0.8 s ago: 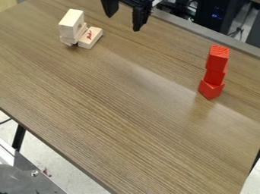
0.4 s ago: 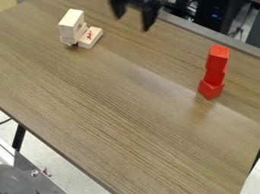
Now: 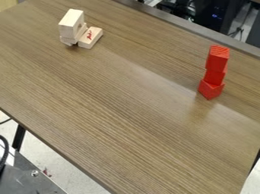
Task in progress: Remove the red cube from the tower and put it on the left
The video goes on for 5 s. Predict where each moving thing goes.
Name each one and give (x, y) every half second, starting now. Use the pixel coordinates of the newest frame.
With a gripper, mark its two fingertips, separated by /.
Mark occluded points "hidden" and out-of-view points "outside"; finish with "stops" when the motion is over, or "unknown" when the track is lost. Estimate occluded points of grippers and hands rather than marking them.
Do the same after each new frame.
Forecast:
red cube: (217, 58) (217, 58) (217, 58) (217, 58) (217, 58) (217, 58) (218, 59) (220, 60) (219, 25) (192, 3) (151, 17)
black robot gripper: outside outside outside outside (206, 41)/(240, 53) (203, 50)/(236, 64) (201, 62)/(230, 74) (205, 67)/(228, 78) (203, 36)/(227, 44) (175, 14)/(199, 20) (137, 28)/(160, 34)

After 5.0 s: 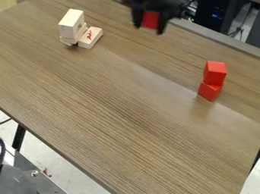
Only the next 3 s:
red cube: (151, 17) (120, 30) (112, 37) (112, 41) (117, 43) (121, 44) (117, 45)
black robot gripper: (137, 28)/(160, 34) (108, 39)/(126, 46) (100, 45)/(117, 53) (101, 48)/(116, 56) (106, 49)/(120, 57) (111, 50)/(123, 58) (103, 48)/(118, 59)

